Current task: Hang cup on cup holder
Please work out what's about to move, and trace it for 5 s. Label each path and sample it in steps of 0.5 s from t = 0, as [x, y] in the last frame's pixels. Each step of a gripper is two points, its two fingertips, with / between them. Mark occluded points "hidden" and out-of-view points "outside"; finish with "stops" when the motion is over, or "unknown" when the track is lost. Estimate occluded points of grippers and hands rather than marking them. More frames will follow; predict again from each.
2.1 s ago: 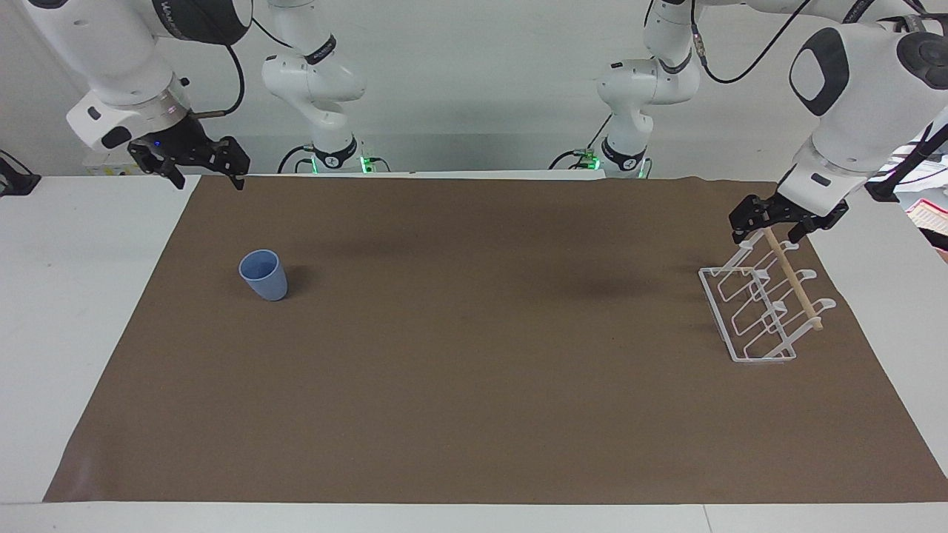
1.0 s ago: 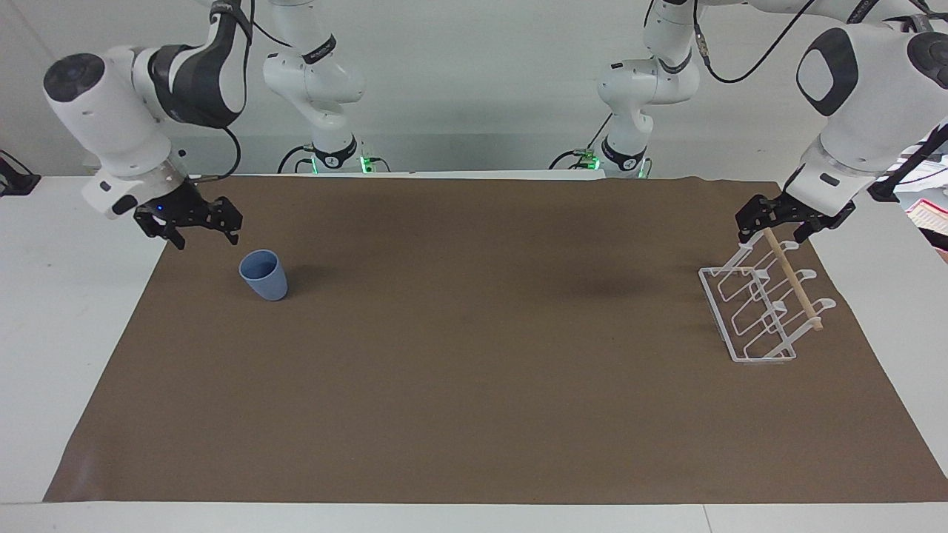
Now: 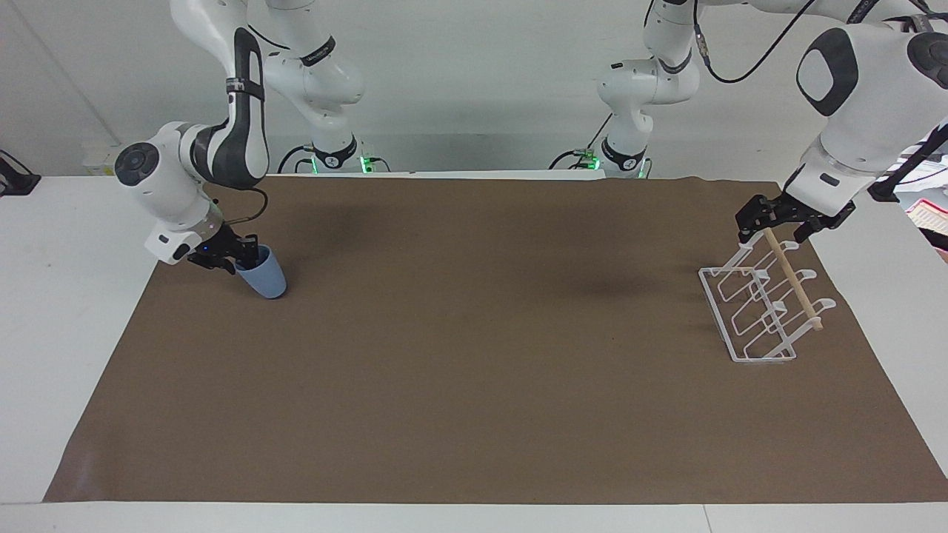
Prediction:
blue cup: [262, 272] [270, 260] [366, 230] [459, 211] [509, 206] [522, 204] [524, 205] [521, 207] [582, 231] [686, 251] [791, 265]
robot's left gripper: [745, 238]/[797, 237] [739, 238]/[791, 237] [720, 235]/[761, 223] [648, 223]/[663, 190] [573, 214]/[574, 176] [539, 207]/[541, 170] [528, 232]/[530, 196] [526, 231]/[529, 202] [565, 247]/[567, 218] [711, 280]/[712, 247] [803, 286]/[801, 249]
robot's right gripper: [235, 272]/[254, 268] [252, 267]/[255, 266] [359, 238]/[361, 236] [448, 217]/[449, 215] [506, 208]/[508, 207] [514, 209]/[515, 208] [514, 210]/[515, 209] [512, 212]/[514, 211] [451, 222]/[473, 206] [296, 243]/[338, 234] [177, 181]/[235, 182]

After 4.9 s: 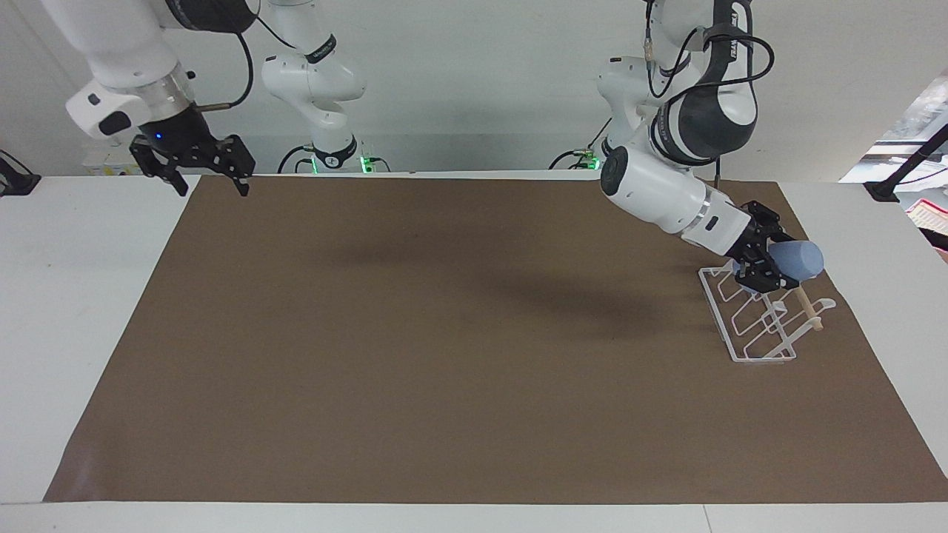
blue cup: [788, 262] [808, 285] [809, 289] [796, 287] [779, 304] [761, 319] stops
robot's left gripper: [797, 283]/[796, 247] [822, 306]/[816, 269] [823, 308]/[814, 272] [809, 307]/[800, 273] [791, 324]/[783, 291] [805, 327]/[791, 286] [833, 306]/[820, 258] [813, 302]/[810, 255] [758, 319]/[752, 277] [726, 274]/[738, 236] [735, 231]/[776, 211]

